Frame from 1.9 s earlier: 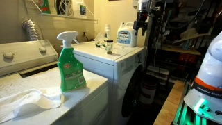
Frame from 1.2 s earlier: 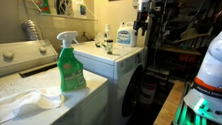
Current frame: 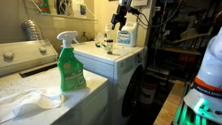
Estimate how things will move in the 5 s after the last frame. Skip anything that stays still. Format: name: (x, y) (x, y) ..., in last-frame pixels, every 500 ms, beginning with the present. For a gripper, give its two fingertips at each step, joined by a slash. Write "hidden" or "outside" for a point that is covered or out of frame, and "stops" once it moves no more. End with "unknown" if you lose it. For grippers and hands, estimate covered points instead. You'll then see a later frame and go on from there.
gripper: (120, 31)/(113, 30) (115, 30)/(110, 30) (115, 35)/(110, 35) (113, 38)/(108, 39) (107, 39)/(105, 40) (106, 43)/(106, 43) (110, 44)/(110, 44) (115, 44)/(115, 44) (116, 41)/(116, 41) (120, 40)/(120, 40) (123, 41)/(123, 41)

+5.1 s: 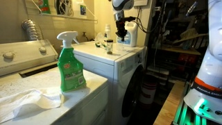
gripper: (124, 41)/(123, 41) (120, 43)/(120, 43) (117, 43)/(117, 43) (117, 43)/(117, 43) (115, 43)/(115, 43) (115, 47)/(115, 47) (112, 45)/(112, 45) (115, 38)/(113, 39) (123, 34)/(121, 35) (124, 34)/(125, 36) (122, 41)/(124, 43)

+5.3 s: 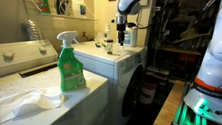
gripper: (120, 43)/(122, 45) (115, 44)/(118, 47) (112, 43)/(115, 48) (110, 41)/(113, 47) (110, 41)/(113, 45) (112, 41)/(113, 42) (115, 40)/(115, 40) (118, 36)/(118, 37) (115, 40)/(115, 40) (114, 40)/(114, 40) (112, 42)/(112, 42)

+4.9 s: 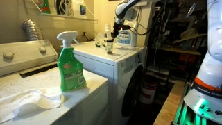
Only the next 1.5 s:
gripper: (113, 41)/(112, 41) (112, 42)/(111, 42) (114, 32)/(109, 34) (126, 21)/(121, 23)

